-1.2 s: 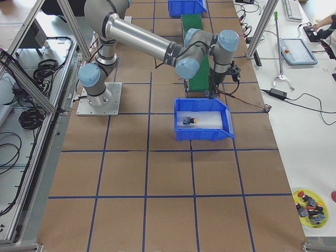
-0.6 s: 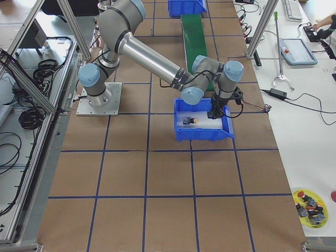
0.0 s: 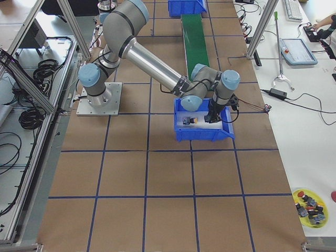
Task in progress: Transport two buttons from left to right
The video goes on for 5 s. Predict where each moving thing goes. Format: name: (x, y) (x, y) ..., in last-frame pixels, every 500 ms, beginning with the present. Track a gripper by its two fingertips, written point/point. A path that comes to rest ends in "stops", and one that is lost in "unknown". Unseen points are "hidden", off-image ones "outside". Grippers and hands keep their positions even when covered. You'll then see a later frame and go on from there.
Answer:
robot's right gripper: (209, 117)/(211, 123) (207, 119)/(209, 125) (207, 117)/(209, 127) (211, 111)/(214, 124) (211, 81)/(216, 94) (200, 48)/(205, 59) (190, 30)/(192, 39) (178, 32)/(179, 41) (175, 35)/(175, 44) (175, 34)/(175, 43) (176, 32)/(176, 42)

